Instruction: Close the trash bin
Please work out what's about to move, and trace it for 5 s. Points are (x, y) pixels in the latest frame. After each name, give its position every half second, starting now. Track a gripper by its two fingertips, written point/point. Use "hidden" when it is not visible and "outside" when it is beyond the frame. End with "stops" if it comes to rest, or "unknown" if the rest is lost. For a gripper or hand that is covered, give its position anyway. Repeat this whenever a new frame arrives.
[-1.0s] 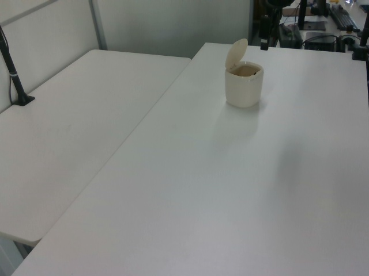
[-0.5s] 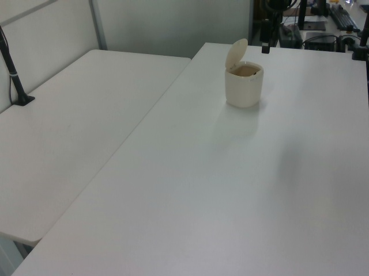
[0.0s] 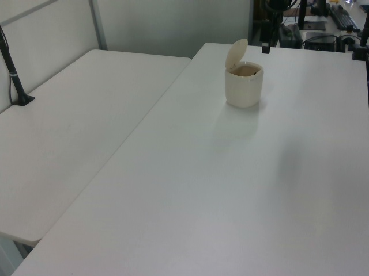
cream trash bin lid: (236, 54) (236, 54) (236, 54) (236, 54) (236, 54) (236, 54) (239, 56) (242, 62) (243, 68) stops
gripper: (274, 41)/(266, 53) (273, 50)/(271, 53) (271, 51)/(271, 51) (249, 36)/(249, 36) (237, 24)/(236, 24) (234, 34)/(234, 34) (243, 47)/(242, 47) (249, 56)/(249, 56) (247, 71)/(247, 71) (247, 70)/(246, 71) (246, 63)/(246, 63)

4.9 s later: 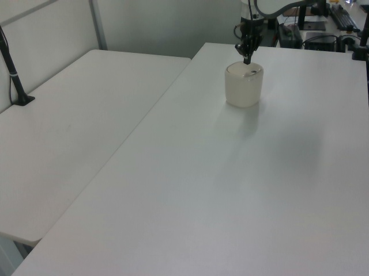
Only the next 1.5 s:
gripper: (247, 63)/(247, 64) (248, 64)/(248, 64) (260, 51)/(258, 53) (268, 41)/(259, 53)

